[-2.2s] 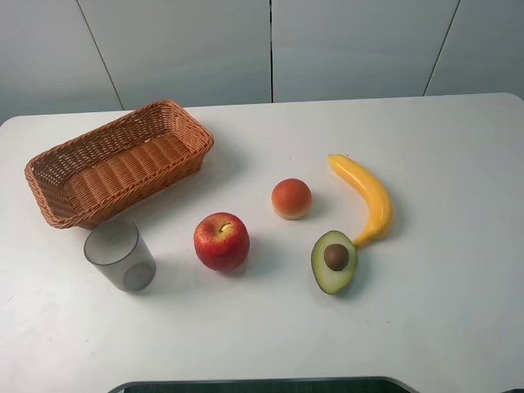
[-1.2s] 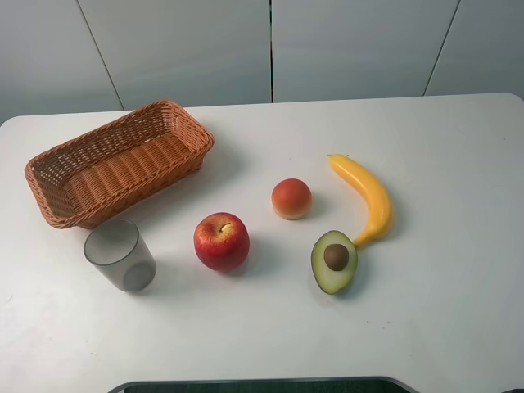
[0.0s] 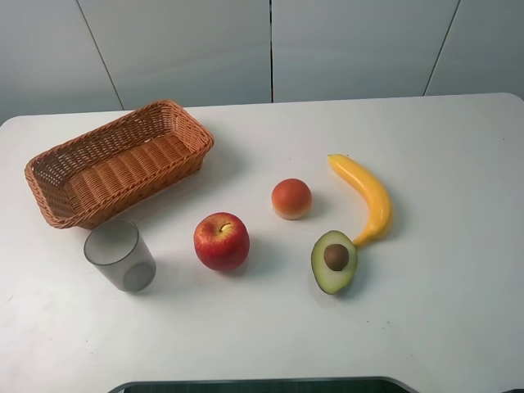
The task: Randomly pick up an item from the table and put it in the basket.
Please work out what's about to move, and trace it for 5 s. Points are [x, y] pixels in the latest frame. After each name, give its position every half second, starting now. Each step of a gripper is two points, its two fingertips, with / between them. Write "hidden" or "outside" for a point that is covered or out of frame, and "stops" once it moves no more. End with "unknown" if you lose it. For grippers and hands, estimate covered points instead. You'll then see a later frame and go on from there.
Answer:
red apple: [222, 242] [222, 242] [222, 242] [222, 242] [222, 242] [222, 242] [222, 242] [222, 242] [221, 244] [208, 221] [178, 169]
black robot gripper: outside outside [409, 227]/[442, 151] [295, 243]/[315, 173] [219, 247]/[230, 193] [213, 251]/[225, 204] [215, 261]/[227, 216] [213, 269]/[226, 224] [212, 269]/[224, 230] [194, 244]/[210, 207] [157, 191]/[177, 157]

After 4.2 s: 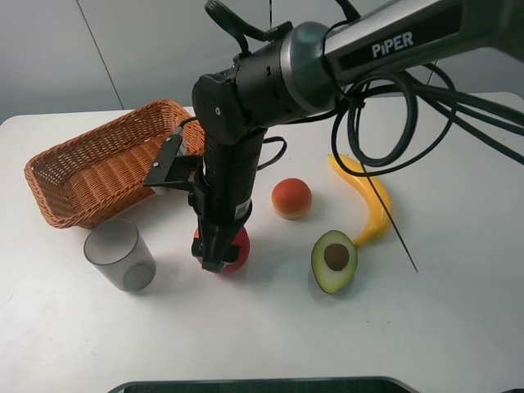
red apple: [222, 245] [196, 198] [162, 141] [145, 111] [152, 128] [133, 141] [166, 143] [174, 145] stops
black robot gripper: [212, 269]/[224, 230] [177, 221]/[196, 185] [138, 164]/[158, 130] [120, 135]/[140, 103] [129, 147]/[142, 114] [136, 155]/[137, 119] [157, 153]/[156, 117] [260, 143]/[263, 108] [383, 136]/[393, 103] [488, 136]/[504, 106] outside

